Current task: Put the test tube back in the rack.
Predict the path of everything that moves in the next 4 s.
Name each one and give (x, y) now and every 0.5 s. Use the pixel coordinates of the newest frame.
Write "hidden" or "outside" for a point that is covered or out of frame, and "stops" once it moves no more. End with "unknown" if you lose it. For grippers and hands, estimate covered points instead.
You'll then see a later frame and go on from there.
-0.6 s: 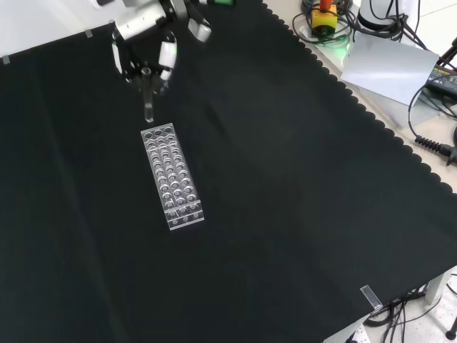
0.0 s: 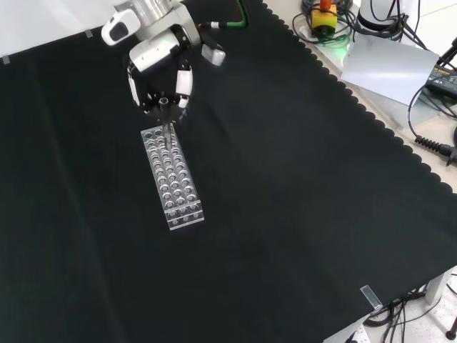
clear glass test tube: (166, 124) (171, 138) (176, 151) (178, 159) (175, 161) (178, 171) (181, 176) (182, 181) (176, 185)
robot's hand: (169, 117) (178, 136) (181, 149) (180, 154) (176, 156) (179, 166) (183, 171) (185, 174) (181, 170)

